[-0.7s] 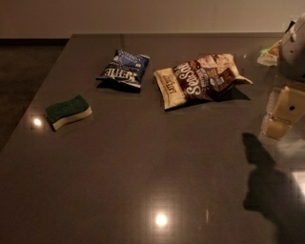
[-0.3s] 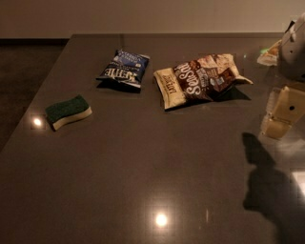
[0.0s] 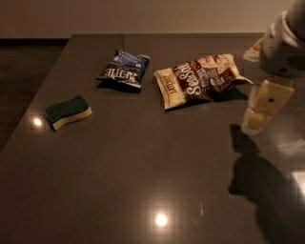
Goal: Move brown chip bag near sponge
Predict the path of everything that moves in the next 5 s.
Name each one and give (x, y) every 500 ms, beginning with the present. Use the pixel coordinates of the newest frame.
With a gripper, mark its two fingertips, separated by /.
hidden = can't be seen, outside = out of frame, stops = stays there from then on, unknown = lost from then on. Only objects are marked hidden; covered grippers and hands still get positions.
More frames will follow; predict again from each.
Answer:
brown chip bag: (198, 81) (198, 81) (198, 81) (198, 81) (198, 81) (198, 80) (196, 80) (192, 79) (188, 79) (169, 90) (146, 100)
robot gripper: (249, 132)/(245, 56) (222, 117)/(221, 54) (205, 104)/(206, 54) (198, 96)/(198, 56) (198, 95)/(195, 62) (197, 91)/(194, 70) (193, 87)/(191, 73) (189, 83)/(187, 73) (185, 80)/(183, 73) (167, 90)/(165, 82) (146, 98)/(144, 90)

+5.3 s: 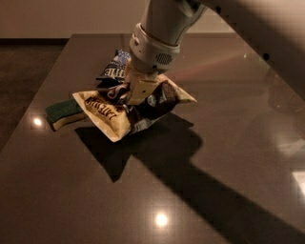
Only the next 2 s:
brown chip bag: (132, 107) (119, 108) (112, 108) (112, 107) (116, 110)
robot gripper: (132, 104)/(130, 95) (119, 105)/(117, 97) (112, 106)/(110, 97) (111, 107)/(107, 95) (113, 113)/(103, 90)

